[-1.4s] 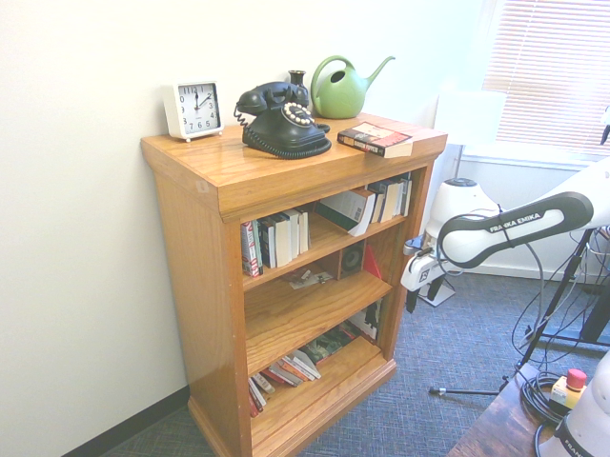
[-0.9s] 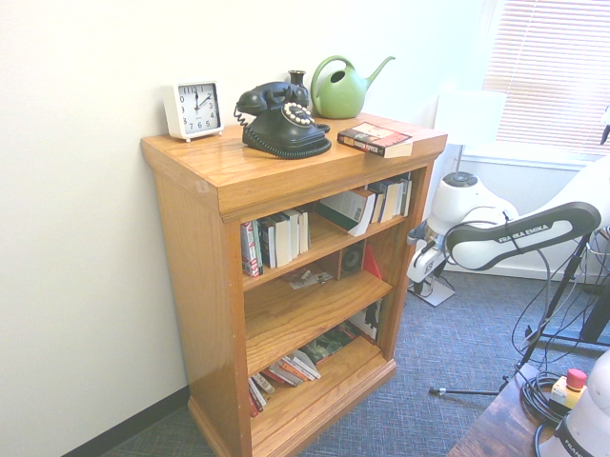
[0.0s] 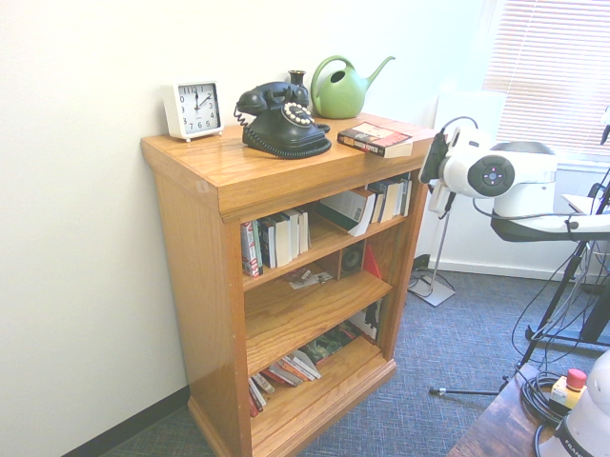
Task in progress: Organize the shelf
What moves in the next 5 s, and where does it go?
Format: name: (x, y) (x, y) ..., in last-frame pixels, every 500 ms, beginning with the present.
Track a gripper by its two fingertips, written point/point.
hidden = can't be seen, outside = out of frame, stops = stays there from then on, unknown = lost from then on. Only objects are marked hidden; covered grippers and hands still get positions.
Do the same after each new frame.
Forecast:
red and black paperback book: (375, 140) (375, 140) (375, 140) (375, 140) (375, 140) (375, 140) (376, 139) (390, 132) (421, 137) (431, 167) (410, 205)
robot gripper: (425, 182)/(435, 150) (410, 172)/(418, 136) (398, 174)/(406, 137) (386, 166)/(394, 130) (379, 160)/(385, 130) (379, 156)/(383, 137) (382, 153)/(386, 140) (399, 143)/(403, 132) (433, 145)/(438, 135) (443, 171)/(448, 161) (421, 206)/(427, 197)

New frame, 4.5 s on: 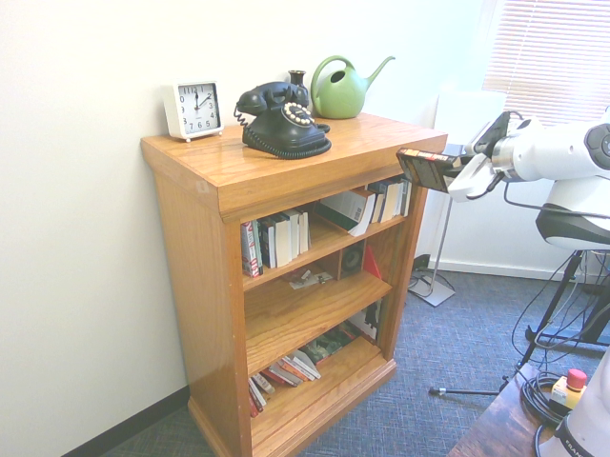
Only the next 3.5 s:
red and black paperback book: (432, 170) (408, 209) (385, 225) (362, 227) (339, 228) (322, 226) (313, 223) (309, 221)
robot gripper: (443, 173)/(449, 164) (419, 209)/(425, 200) (395, 225)/(402, 216) (371, 226)/(378, 218) (348, 227)/(355, 219) (329, 226)/(337, 219) (317, 224)/(325, 217) (313, 222)/(321, 214)

